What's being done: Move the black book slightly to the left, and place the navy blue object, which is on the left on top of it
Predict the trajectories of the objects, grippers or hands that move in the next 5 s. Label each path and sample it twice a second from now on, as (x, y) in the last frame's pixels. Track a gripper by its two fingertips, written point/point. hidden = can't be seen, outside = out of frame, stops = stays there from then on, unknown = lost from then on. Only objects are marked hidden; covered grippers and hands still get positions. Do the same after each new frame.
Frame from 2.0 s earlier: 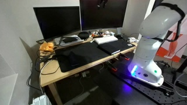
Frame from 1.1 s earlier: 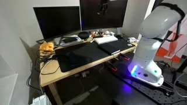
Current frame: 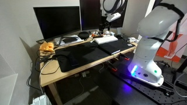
black book: (109, 48) (109, 48) (109, 48) (109, 48) (109, 48) (109, 48) (109, 48) (109, 48) (110, 48) (110, 48) (110, 43)
gripper: (108, 30)/(102, 34) (108, 31)/(103, 35) (108, 34)/(102, 39) (110, 39)/(105, 44) (108, 42)/(103, 47) (107, 44)/(102, 49) (107, 44)/(102, 49) (108, 43)/(103, 49) (108, 45)/(104, 50) (106, 47)/(105, 49) (106, 44)/(105, 46)

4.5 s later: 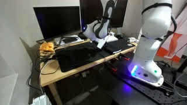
black book: (110, 48) (110, 43) (110, 39) (107, 39) (101, 40) (99, 40) (98, 41) (95, 42) (93, 43) (91, 45) (89, 47)
gripper: (106, 47)/(105, 49) (107, 44)/(105, 45) (108, 35)/(107, 37) (105, 34)/(103, 35) (99, 35)/(98, 36) (97, 34)/(95, 36) (96, 35)/(95, 37) (92, 36)/(91, 37) (92, 37)/(90, 39) (91, 40)/(89, 41) (88, 42)/(87, 44)

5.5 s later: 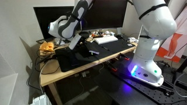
black book: (88, 48) (87, 49) (87, 50) (87, 51) stops
gripper: (86, 44)/(85, 45) (85, 46)/(84, 48) (85, 46)/(83, 48) (83, 44)/(79, 51) (81, 40)/(75, 47) (82, 37)/(76, 44) (82, 39)/(76, 46) (83, 44)/(76, 50) (82, 51)/(74, 57) (78, 53)/(70, 57) (78, 55)/(70, 60)

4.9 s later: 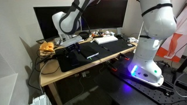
navy blue phone: (73, 59) (73, 59) (73, 58) (75, 53) (80, 49) (86, 45) (93, 42) (93, 45) (92, 48) (91, 49) (90, 50)
gripper: (78, 54)/(70, 59) (77, 58)/(70, 62) (76, 59)/(71, 62) (77, 55)/(73, 57) (82, 47)/(78, 49) (90, 43)/(86, 46) (96, 43)/(92, 45) (96, 45)/(92, 47) (93, 49)/(90, 51) (91, 49)/(88, 51) (91, 48)/(86, 52)

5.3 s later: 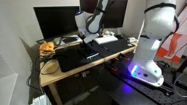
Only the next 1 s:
gripper: (92, 46)/(85, 50) (93, 43)/(87, 48) (96, 42)/(89, 47)

